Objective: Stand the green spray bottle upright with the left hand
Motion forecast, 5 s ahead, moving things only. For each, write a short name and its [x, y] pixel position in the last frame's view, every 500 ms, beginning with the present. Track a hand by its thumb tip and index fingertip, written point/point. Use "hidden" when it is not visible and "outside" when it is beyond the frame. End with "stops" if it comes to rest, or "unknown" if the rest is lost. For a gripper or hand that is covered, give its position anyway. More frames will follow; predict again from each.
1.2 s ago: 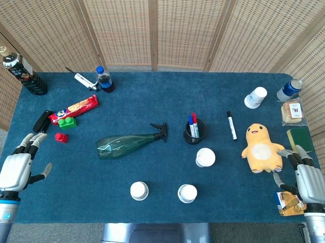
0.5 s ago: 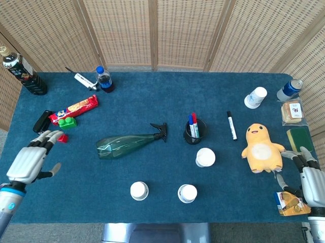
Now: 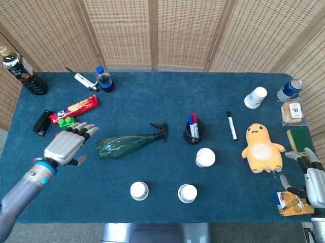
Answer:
green spray bottle: [129, 143] [129, 143] [129, 143] [129, 143] [129, 142] [127, 135] [124, 126] [99, 131] [94, 130] [108, 134] [112, 139]
left hand: [84, 156]/[98, 129] [111, 155]/[126, 130] [126, 154]/[139, 132] [129, 156]/[142, 133] [132, 153]/[143, 131] [132, 145]/[139, 124] [127, 136]/[129, 111] [105, 141]/[98, 113] [99, 142]/[91, 116] [112, 145]/[106, 119] [116, 149]/[112, 123]
right hand: [282, 176]/[285, 154] [288, 176]/[292, 154] [288, 176]/[292, 154] [292, 178]/[296, 156] [295, 179]/[300, 157] [296, 178]/[301, 156] [288, 176]/[292, 153] [278, 173]/[282, 151] [277, 172]/[282, 150] [282, 173]/[287, 151] [283, 173]/[288, 151]

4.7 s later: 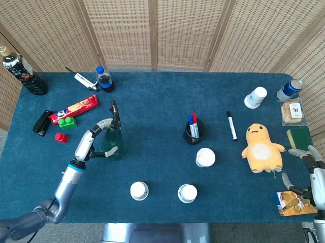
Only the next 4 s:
green spray bottle: [113, 136] [111, 140] [108, 146] [106, 149] [108, 152] stops
left hand: [117, 147]/[113, 120] [116, 151]/[112, 124] [111, 157]/[111, 132] [106, 158]/[105, 130] [106, 160]/[106, 130] [103, 161]/[104, 129] [95, 161]/[96, 130] [72, 164]/[73, 141] [44, 174]/[40, 152]
right hand: [283, 174]/[289, 151] [283, 173]/[288, 150] [284, 173]/[289, 150] [284, 173]/[289, 150] [284, 174]/[290, 150] [285, 173]/[290, 150] [284, 172]/[289, 149] [281, 170]/[285, 147] [278, 169]/[281, 147]

